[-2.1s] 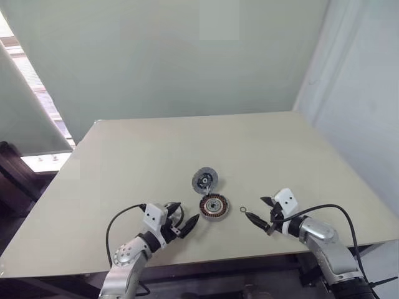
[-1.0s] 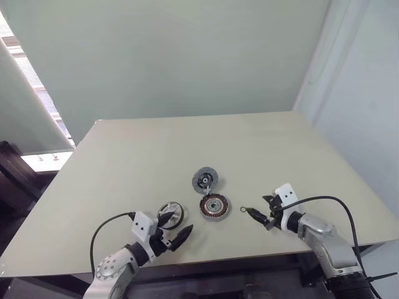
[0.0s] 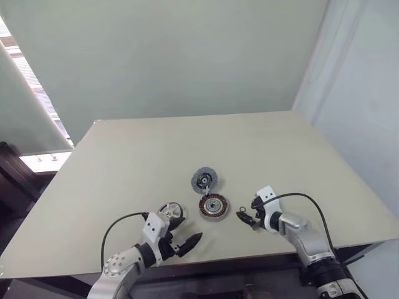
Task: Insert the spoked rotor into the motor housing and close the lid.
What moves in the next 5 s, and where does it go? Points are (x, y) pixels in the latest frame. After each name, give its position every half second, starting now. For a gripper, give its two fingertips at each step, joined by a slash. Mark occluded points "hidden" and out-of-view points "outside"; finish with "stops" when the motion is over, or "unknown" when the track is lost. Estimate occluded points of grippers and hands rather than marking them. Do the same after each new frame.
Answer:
small metal ring: (243, 209) (242, 208) (239, 202) (224, 195) (214, 203) stops
right gripper: (236, 212)/(251, 203) (238, 211)/(246, 205) (237, 204)/(240, 201) (222, 197)/(226, 193) (212, 205)/(215, 201) (211, 206)/(215, 203) (211, 207)/(214, 203) (210, 207)/(215, 203) (208, 204)/(214, 199) (205, 200)/(213, 192) (210, 206)/(214, 202)

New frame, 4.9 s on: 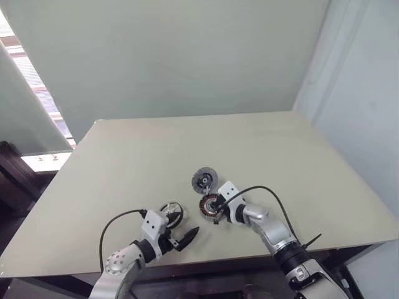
small metal ring: (213, 205) (213, 205) (213, 205) (213, 205) (213, 204) (214, 203) (211, 199) (206, 192) (214, 190) stops
spoked rotor: (170, 216) (170, 216) (170, 216) (170, 216) (171, 214) (172, 213) (171, 209) (166, 203) (175, 199) (174, 202) (173, 204)
motor housing with copper coils: (214, 207) (214, 207) (214, 207) (214, 207) (214, 206) (214, 205) (212, 201) (206, 194) (215, 192) (215, 194) (215, 196)
round grey lid: (205, 181) (205, 181) (205, 181) (205, 181) (205, 180) (206, 179) (203, 176) (197, 171) (206, 168) stops
left gripper: (181, 212)/(199, 227) (181, 212)/(200, 226) (180, 214)/(199, 227) (170, 239)/(177, 235) (169, 231)/(174, 227) (168, 219)/(173, 215) (167, 206)/(171, 203) (164, 200)/(167, 197) (158, 189)/(163, 187) (158, 185)/(164, 181) (148, 181)/(164, 176)
right gripper: (210, 206)/(214, 203) (208, 208)/(219, 197) (210, 212)/(223, 197) (211, 216)/(220, 192) (213, 211)/(220, 194) (215, 205)/(219, 197) (217, 202)/(219, 199) (221, 202)/(222, 199) (220, 202)/(221, 199) (230, 188)/(233, 186) (253, 178)/(254, 176)

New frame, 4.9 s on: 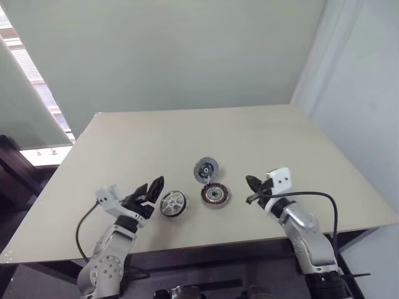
spoked rotor: (173, 204) (171, 204) (170, 205) (171, 205) (171, 205) (171, 204) (171, 204) (173, 202) (176, 202) (179, 201) (190, 198)
left gripper: (148, 183)/(163, 176) (148, 176)/(167, 177) (149, 176)/(170, 180) (151, 182)/(164, 182) (154, 186)/(161, 183) (163, 207)/(168, 203) (173, 209)/(176, 205) (173, 200)/(176, 196) (172, 197)/(175, 194) (174, 197)/(176, 193) (184, 195)/(187, 191)
right gripper: (246, 178)/(247, 176) (272, 178)/(274, 176) (281, 181)/(283, 179) (263, 186)/(264, 184) (249, 190)/(251, 188) (248, 191)/(250, 189) stops

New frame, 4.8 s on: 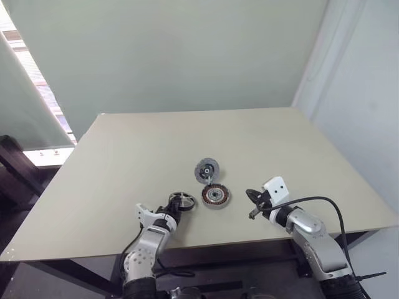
spoked rotor: (182, 202) (201, 192) (218, 188) (219, 188) (217, 189) (216, 190) (216, 192) (217, 193) (217, 193) (216, 194) (215, 195)
left gripper: (176, 199)/(180, 195) (195, 190)/(197, 186) (212, 185)/(215, 181) (213, 184)/(216, 181) (211, 186)/(214, 182) (210, 187)/(213, 183) (210, 188)/(213, 184) (211, 188)/(214, 185) (212, 189)/(215, 185) (213, 183)/(217, 180) (212, 180)/(217, 177)
right gripper: (246, 191)/(247, 189) (247, 193)/(248, 192) (248, 196)/(250, 194) (250, 199)/(252, 197) stops

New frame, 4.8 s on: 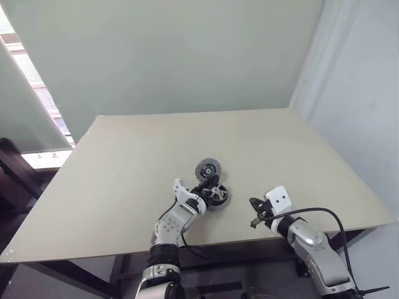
left gripper: (213, 178)/(219, 175) (211, 182)/(215, 180) (208, 186)/(211, 184) (209, 189)/(211, 188) (218, 189)/(220, 187) (217, 191)/(219, 189) (207, 188)/(209, 187) (193, 186)/(195, 185) (179, 184)/(181, 183) (182, 197)/(184, 196) (183, 199)/(185, 198)
right gripper: (249, 199)/(251, 197) (247, 200)/(249, 198) (244, 200)/(246, 198) (242, 201)/(244, 199) (242, 201)/(244, 199) (243, 199)/(244, 197) (238, 203)/(243, 197) (233, 209)/(242, 199) (228, 214)/(241, 201) (221, 212)/(228, 191) (213, 212)/(219, 189)

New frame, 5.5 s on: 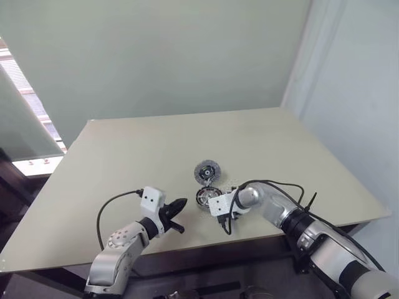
spoked rotor: (209, 198) (213, 197) (211, 205) (205, 208) stops
motor housing with copper coils: (210, 200) (214, 199) (211, 207) (206, 210) stops
round grey lid: (207, 173) (222, 176) (225, 183) (227, 190) (227, 194) (226, 194) (217, 195) (205, 199) stops
left gripper: (186, 199)/(188, 199) (185, 199)/(187, 199) (181, 198)/(183, 197) (179, 199)/(181, 198) (176, 202)/(178, 201) (172, 205)/(174, 204) stops
right gripper: (211, 211)/(217, 190) (215, 211)/(220, 190) (210, 218)/(215, 196) (203, 217)/(208, 200) (218, 197)/(222, 184) (235, 180)/(238, 170) (216, 199)/(220, 189) (192, 199)/(203, 184) (199, 209)/(208, 190) (199, 204)/(210, 186) (199, 206)/(209, 190)

